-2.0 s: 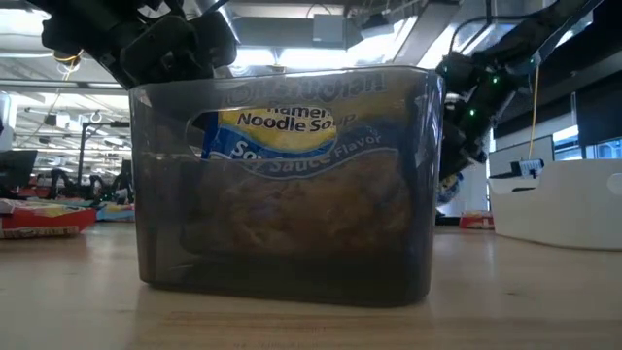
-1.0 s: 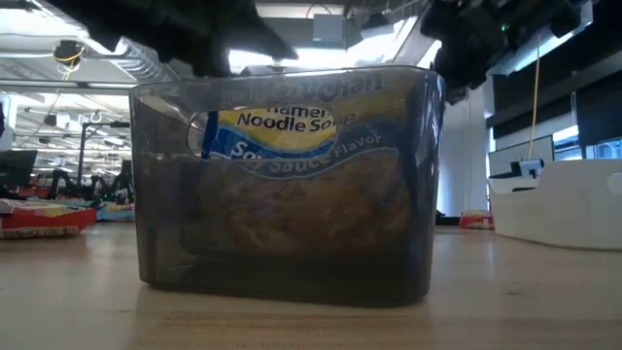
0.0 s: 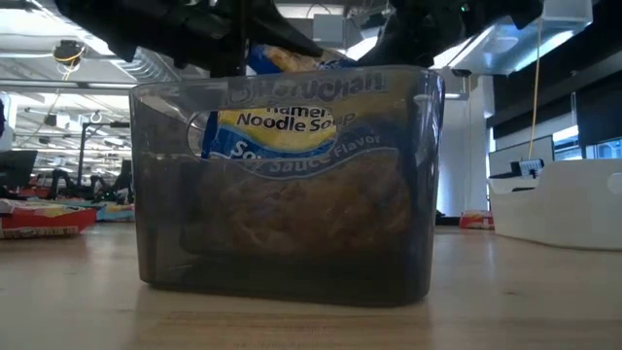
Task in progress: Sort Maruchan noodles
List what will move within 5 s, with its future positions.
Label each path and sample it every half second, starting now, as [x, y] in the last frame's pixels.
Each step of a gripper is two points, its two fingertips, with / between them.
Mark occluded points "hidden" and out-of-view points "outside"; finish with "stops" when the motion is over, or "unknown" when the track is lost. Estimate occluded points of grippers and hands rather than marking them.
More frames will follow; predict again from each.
blue and yellow Maruchan ramen packet: [305, 71] [296, 71] [296, 3] hidden hidden hidden hidden [303, 0] hidden hidden hidden
left gripper: [323, 52]/[267, 78] [320, 66]/[287, 76] [316, 0]/[287, 5] outside outside outside outside outside outside outside outside
right gripper: [342, 71]/[352, 85] [338, 66]/[352, 84] [392, 66]/[413, 86] [355, 18]/[411, 62] [356, 3]/[406, 46] [364, 0]/[420, 37] outside outside outside outside outside

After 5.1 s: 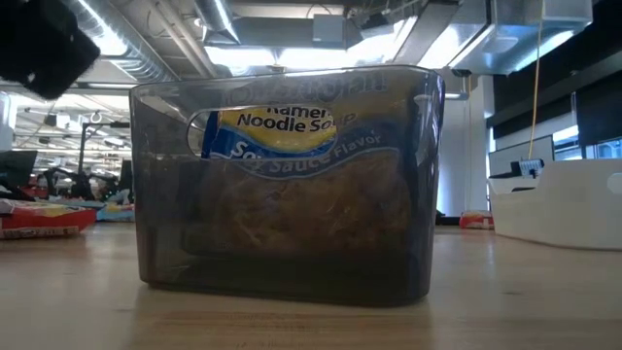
translucent gray plastic bin: [287, 185] [287, 185] [294, 184] [308, 185] [317, 185] [345, 185] [348, 185] [328, 186] stops
blue and yellow Maruchan ramen packet: hidden [328, 44] [321, 95] [323, 124] [330, 126] [353, 129] [352, 132] [330, 133] [327, 148] [325, 150] [324, 152]
left gripper: outside [120, 117]/[109, 82] [132, 117]/[116, 82] [136, 110]/[119, 79] [182, 86]/[161, 78] [233, 86]/[207, 96] [233, 85]/[208, 96] [208, 64]/[191, 74] [178, 68]/[168, 19] [163, 84]/[156, 40] [149, 99]/[144, 60]
right gripper: outside [340, 29]/[350, 19] [332, 70]/[348, 58] [313, 58]/[355, 44] outside outside outside outside [282, 29]/[326, 39] [350, 45]/[387, 59] [419, 60]/[449, 79]

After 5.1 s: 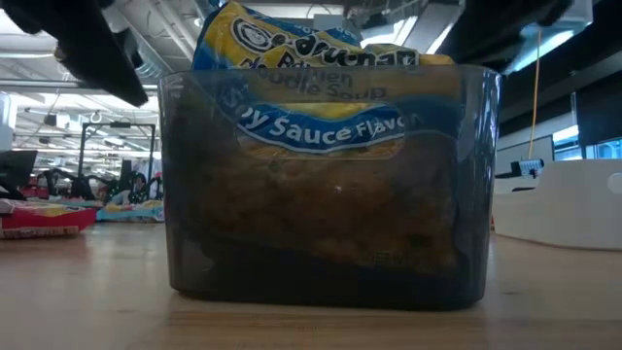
light blue noodle packet: [139, 212] [139, 212] [139, 212] [144, 212] [147, 214] [144, 215] [144, 215] [148, 215] [163, 216] hidden hidden
left gripper: [146, 102]/[142, 64] [204, 131]/[170, 131] [208, 168]/[174, 170] [209, 193]/[175, 195] [206, 209]/[173, 209] [199, 213]/[170, 213] [197, 213]/[168, 213] [188, 214]/[167, 212] [191, 207]/[178, 206] [215, 174]/[201, 173] [238, 140]/[224, 141]
right gripper: [432, 63]/[462, 83] [408, 102]/[447, 117] [397, 124]/[436, 135] [396, 143]/[435, 153] [398, 156]/[437, 165] [398, 155]/[437, 165] [398, 154]/[437, 163] [398, 153]/[437, 163] [393, 146]/[431, 156] [365, 122]/[401, 136] [337, 97]/[372, 115]

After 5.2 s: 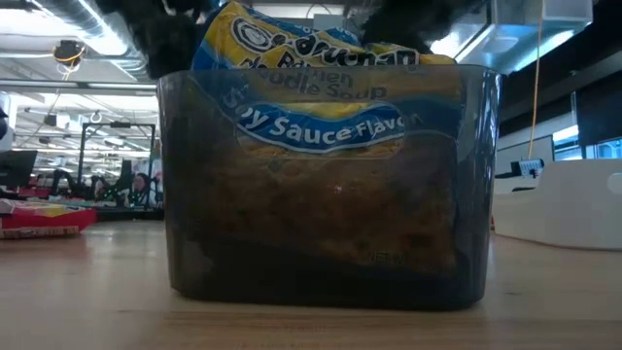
light blue noodle packet: hidden hidden hidden hidden hidden hidden [249, 31] [272, 21] hidden hidden hidden
left gripper: [248, 126]/[233, 128] [255, 110]/[240, 112] [259, 107]/[244, 109] [265, 107]/[250, 109] [268, 102]/[253, 105] [270, 80]/[256, 83] [262, 31]/[248, 34] [272, 21]/[258, 24] [285, 69]/[270, 72] [299, 118]/[284, 121] [312, 150]/[297, 153]
right gripper: [326, 87]/[360, 107] [288, 69]/[320, 92] [277, 82]/[306, 100] [278, 97]/[304, 111] [282, 93]/[296, 103] [282, 73]/[296, 83] [277, 29]/[292, 39] [301, 10]/[330, 37] [385, 70]/[415, 88] [389, 98]/[423, 112] [389, 101]/[423, 116]

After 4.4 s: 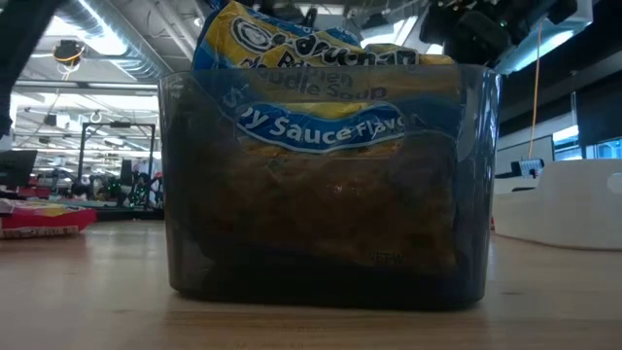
left gripper: [296, 112]/[282, 115] [309, 143]/[295, 146] [318, 163]/[299, 165] [321, 165]/[296, 167] [316, 151]/[292, 154] [296, 112]/[272, 115] [277, 73]/[248, 76] [258, 63]/[224, 68] outside [148, 185]/[121, 180] [190, 202]/[183, 145]
right gripper: [389, 97]/[423, 112] [389, 100]/[423, 115] [389, 102]/[423, 117] [389, 102]/[423, 117] [389, 102]/[423, 117] [389, 102]/[423, 117] [442, 78]/[471, 97] outside outside [481, 141]/[491, 107] [462, 174]/[471, 134]

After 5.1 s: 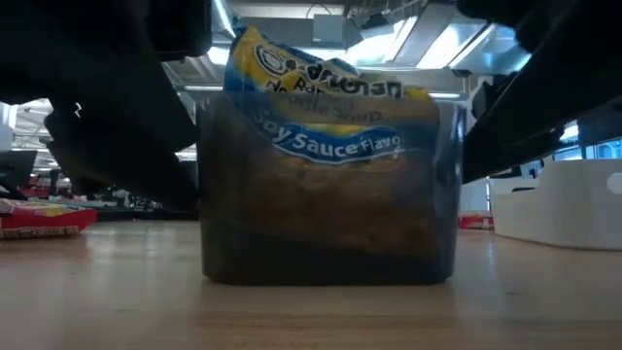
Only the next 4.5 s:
blue and yellow Maruchan ramen packet: [328, 159] [341, 165] stops
light blue noodle packet: hidden hidden hidden hidden hidden hidden hidden [607, 248] [538, 249] [527, 249]
left gripper: [201, 206]/[198, 136] [170, 185]/[155, 97] outside outside outside outside outside outside outside outside
right gripper: [457, 183]/[466, 141] [489, 136]/[515, 78] outside outside outside outside outside outside outside outside

